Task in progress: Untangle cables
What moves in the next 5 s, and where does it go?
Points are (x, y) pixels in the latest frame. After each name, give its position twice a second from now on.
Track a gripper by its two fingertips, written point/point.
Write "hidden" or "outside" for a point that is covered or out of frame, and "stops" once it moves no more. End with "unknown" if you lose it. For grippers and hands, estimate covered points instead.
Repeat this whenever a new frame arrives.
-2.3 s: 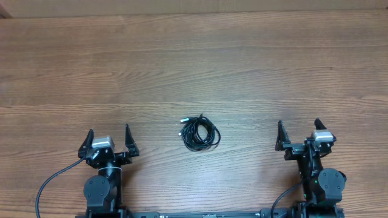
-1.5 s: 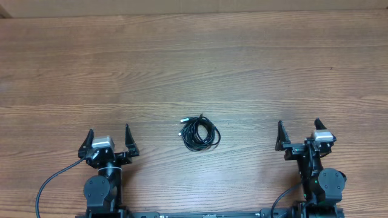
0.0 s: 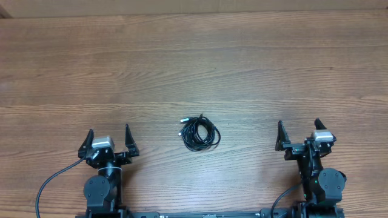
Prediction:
robot's left gripper: (94, 130)/(127, 126) (94, 130)/(127, 126) (94, 130)/(127, 126) (94, 130)/(127, 126) (94, 130)/(127, 126) (129, 124)/(159, 136) (136, 124)/(163, 139) (147, 114)/(169, 113) (163, 132)/(185, 127) (154, 131)/(178, 124) (152, 130)/(177, 122)
robot's right gripper: (280, 124)/(313, 120) (280, 124)/(313, 120) (280, 123)/(314, 120) (257, 137)/(283, 118) (264, 137)/(295, 112) (254, 123)/(272, 109) (234, 117)/(248, 118) (217, 119)/(239, 122) (219, 121)/(240, 126) (210, 138)/(228, 141) (202, 150)/(218, 148)

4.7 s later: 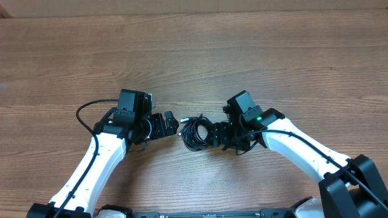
black cable with silver plug: (199, 133) (199, 133) (198, 133) (198, 133) (197, 133) (195, 132) (187, 126) (180, 115) (185, 112) (188, 117) (190, 117)
coiled black cable: (199, 134) (199, 134) (198, 134) (197, 134) (197, 134) (195, 133) (186, 127) (178, 113) (184, 108) (191, 113) (192, 113)
robot's left gripper: (152, 132)/(177, 124) (152, 130)/(177, 122) (152, 129)/(177, 122) (149, 131)/(174, 123) (137, 134)/(161, 119) (137, 134)/(161, 119) (137, 135)/(161, 120) (141, 138)/(164, 124) (144, 137)/(167, 124) (154, 127)/(175, 116) (154, 129)/(175, 117)
robot's right gripper: (209, 144)/(226, 146) (199, 156)/(214, 149) (193, 146)/(211, 133) (191, 153)/(205, 137) (196, 144)/(203, 137) (199, 143)/(202, 140) (195, 135)/(195, 135) (178, 100)/(178, 100) (188, 94)/(188, 94) (193, 99)/(193, 99) (201, 95)/(201, 95)

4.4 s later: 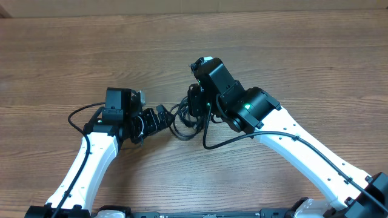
black cable with silver plug: (188, 117) (189, 117) (191, 117) (192, 116) (192, 116) (193, 113) (210, 97) (216, 91) (221, 92) (221, 88) (219, 85)
coiled black cable: (191, 113) (192, 113) (193, 113) (194, 113) (194, 113) (192, 113) (218, 128) (225, 130) (226, 126) stops
robot's left gripper: (153, 129)/(174, 117) (154, 128)/(175, 116) (153, 130)/(174, 117) (146, 129)/(169, 117) (144, 129)/(167, 117) (144, 129)/(167, 117) (144, 129)/(167, 117) (144, 129)/(167, 117) (144, 129)/(167, 117) (170, 112)/(189, 108) (183, 99)/(208, 107)
robot's right gripper: (193, 99)/(193, 99) (201, 96)/(201, 96) (207, 85)/(207, 85) (215, 82)/(215, 82) (220, 87)/(220, 87) (213, 68)/(213, 68) (218, 25)/(218, 25) outside outside (225, 21)/(225, 21) (215, 25)/(215, 25)

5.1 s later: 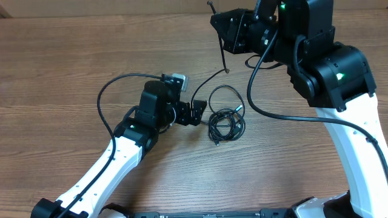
black cable with silver plug: (219, 85) (219, 85) (219, 85) (219, 78) (210, 65) (182, 75) (166, 87) (160, 96) (156, 96) (153, 96) (152, 96)
robot's left gripper: (178, 96)/(204, 102) (180, 97)/(205, 103) (191, 99)/(199, 101) (194, 90)/(194, 90) (165, 65)/(165, 65) (136, 70)/(136, 70) (124, 84)/(142, 78) (93, 93)/(118, 77) (58, 138)/(70, 109) (59, 153)/(68, 122) (75, 132)/(96, 115)
robot's right gripper: (215, 26)/(215, 26) (215, 28)/(215, 28) (215, 30)/(215, 30) (221, 24)/(222, 24) (243, 20)/(271, 27) (235, 41)/(264, 49) (207, 57)/(235, 60) (201, 58)/(228, 60) (159, 82)/(185, 78) (120, 98)/(143, 88) (115, 107)/(134, 98)

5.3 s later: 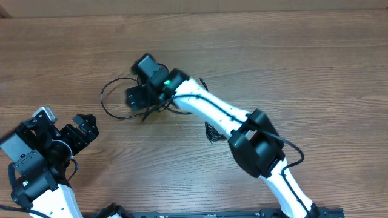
black cable with silver plug: (152, 96) (152, 96) (152, 96) (152, 92) (159, 66) (190, 34) (216, 42) (221, 44) stops
robot's left gripper: (70, 136)/(93, 117) (69, 137)/(92, 118) (70, 138)/(92, 118) (70, 138)/(92, 118) (70, 138)/(92, 118) (70, 138)/(92, 118) (71, 139)/(92, 118) (77, 136)/(99, 118) (105, 119)/(132, 115) (119, 103)/(152, 104) (122, 103)/(153, 103)
robot's right gripper: (135, 103)/(155, 96) (174, 105)/(190, 96) (176, 114)/(187, 103) (175, 114)/(178, 112) (188, 62)/(188, 62) outside (353, 6)/(371, 22) (292, 15)/(319, 31) (320, 34)/(356, 52) (280, 83)/(307, 98) (279, 72)/(295, 96)

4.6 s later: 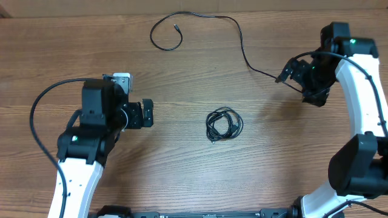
black cable with silver plug: (221, 44) (221, 44) (221, 44) (242, 35) (264, 27) (282, 43) (293, 54) (296, 56) stops
robot's right gripper: (276, 84)/(301, 100) (279, 75)/(294, 100) (284, 76)/(291, 93) (293, 79)/(293, 79) (382, 4)/(382, 4) (384, 36)/(387, 38) (325, 27)/(341, 42) (242, 38)/(266, 44) (209, 53)/(231, 44) (207, 61)/(222, 52) (217, 60)/(218, 60)

